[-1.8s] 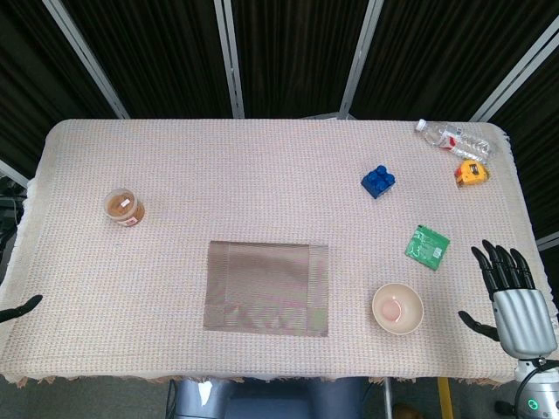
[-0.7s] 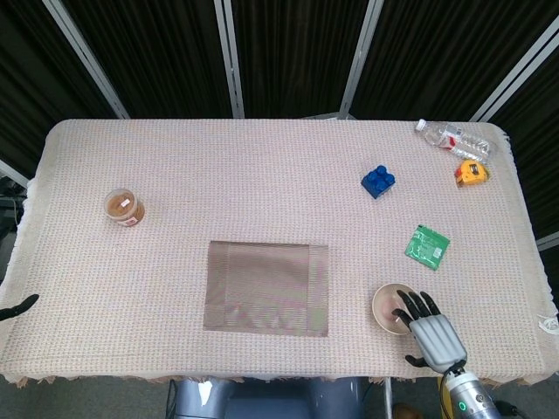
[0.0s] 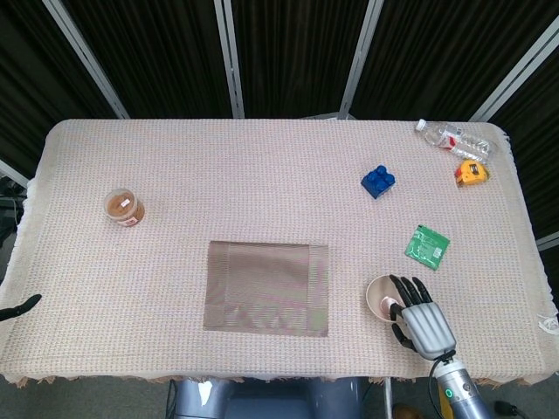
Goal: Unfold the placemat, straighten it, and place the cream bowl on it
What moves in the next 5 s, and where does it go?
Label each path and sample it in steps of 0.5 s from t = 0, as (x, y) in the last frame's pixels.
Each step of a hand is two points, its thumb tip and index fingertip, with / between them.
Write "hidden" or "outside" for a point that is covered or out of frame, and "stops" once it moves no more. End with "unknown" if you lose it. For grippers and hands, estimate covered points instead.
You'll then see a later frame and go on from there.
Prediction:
cream bowl: (390, 299) (405, 251) (423, 228) (434, 217) stops
left robot hand: (40, 296)/(0, 236) (40, 295)/(0, 234) (43, 294)/(0, 232) (50, 295)/(17, 230) (90, 311)/(86, 255) (152, 331)/(164, 300) (188, 332)/(195, 317) (198, 324)/(204, 314) (203, 323)/(208, 315) (206, 322)/(209, 316) (209, 319)/(211, 314)
right robot hand: (394, 326)/(393, 319) (411, 276)/(412, 267) (424, 251)/(425, 236) (433, 244)/(439, 208) (439, 276)/(452, 213) (442, 307)/(455, 242) (440, 313)/(451, 248) (443, 311)/(455, 245) (444, 310)/(458, 244) stops

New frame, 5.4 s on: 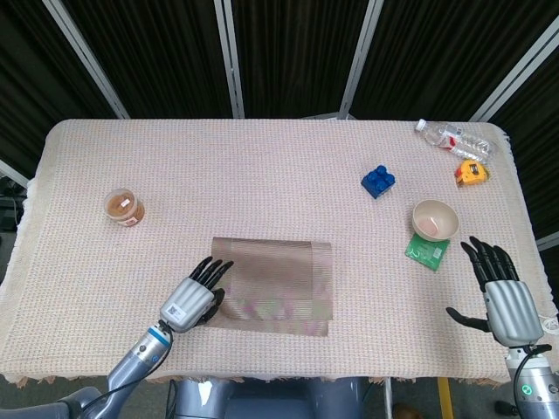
brown woven placemat: (270, 285) (267, 284) (269, 263) (267, 253) (266, 252) stops
left robot hand: (216, 309)/(218, 305) (229, 239)/(228, 236) (213, 196)/(212, 193) (198, 196)/(190, 162) (166, 207)/(154, 149) (93, 251)/(78, 188) (67, 274)/(48, 208) (61, 280)/(41, 214) (62, 279)/(42, 213) (64, 280)/(45, 214) (66, 281)/(47, 215)
right robot hand: (447, 309)/(462, 243) (452, 306)/(467, 240) (453, 306)/(468, 240) (452, 307)/(465, 242) (438, 317)/(443, 252) (407, 332)/(391, 271) (367, 341)/(337, 294) (333, 342)/(300, 307) (320, 337)/(293, 307) (321, 335)/(296, 307) (320, 328)/(297, 303)

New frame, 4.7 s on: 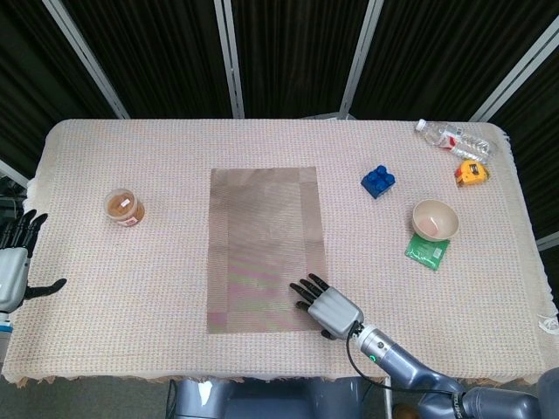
brown woven placemat: (266, 251) (265, 247) (265, 247) (264, 245) (265, 245) (273, 255) (304, 276) (328, 284) (325, 273) stops
left robot hand: (66, 280)/(46, 215) (66, 281)/(47, 216) (68, 282)/(51, 216) (70, 283)/(52, 217) (71, 284)/(54, 218) (73, 286)/(58, 220) (75, 289)/(62, 223) (77, 291)/(64, 225) (79, 291)/(67, 226) (86, 290)/(78, 228) (134, 288)/(142, 237)
right robot hand: (322, 333)/(297, 305) (318, 325)/(297, 301) (318, 322)/(300, 302) (316, 316)/(307, 304) (316, 314)/(313, 308) (326, 322)/(324, 319) (372, 325)/(369, 321) (406, 312)/(402, 307) (392, 283)/(383, 275) (392, 273)/(371, 247) (418, 288)/(420, 237)

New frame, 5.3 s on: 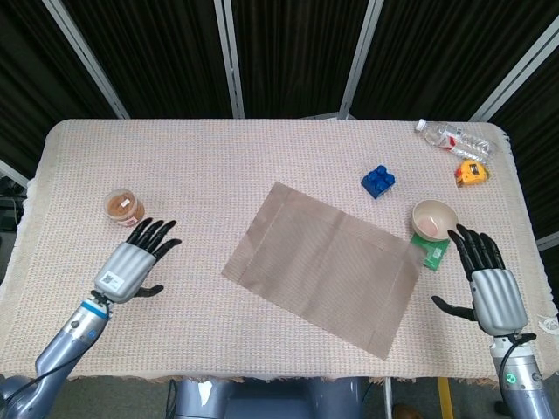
brown woven placemat: (325, 270) (325, 270) (325, 270) (325, 270) (327, 270) (325, 270) (317, 275) (300, 286) (285, 295) (276, 300) (269, 302)
left robot hand: (162, 287)/(181, 242) (201, 267)/(223, 232) (219, 265)/(242, 233) (225, 268)/(252, 240) (229, 272)/(254, 249) (231, 274)/(244, 260) (225, 286)/(232, 277) (209, 316)/(215, 307) (197, 337)/(201, 329) (188, 344)/(192, 336) (175, 354)/(193, 329)
right robot hand: (433, 298)/(449, 231) (439, 297)/(459, 231) (443, 293)/(463, 228) (446, 291)/(468, 227) (447, 291)/(471, 226) stops

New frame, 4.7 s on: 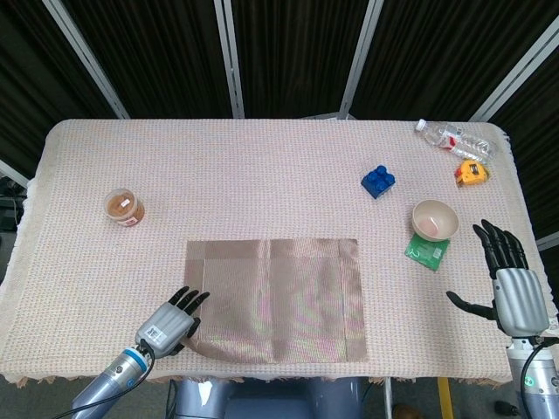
cream bowl: (435, 221) (435, 221) (435, 221) (435, 221) (435, 221) (435, 221) (435, 221) (421, 222) (384, 227) (316, 253) (266, 286)
left robot hand: (184, 345)/(189, 337) (169, 360)/(196, 324) (156, 333)/(182, 275) (100, 272)/(91, 207) (71, 267)/(48, 202) (66, 268)/(41, 203) (64, 270)/(38, 204) (65, 270)/(39, 203) (65, 271)/(39, 204) stops
right robot hand: (447, 292)/(474, 225) (447, 292)/(474, 226) (446, 294)/(471, 228) (438, 300)/(455, 235) (438, 283)/(443, 228) (431, 262)/(434, 226) (426, 244)/(426, 230) (422, 238)/(422, 232) (396, 244)/(394, 238) (335, 268)/(331, 263) (284, 299)/(279, 294)

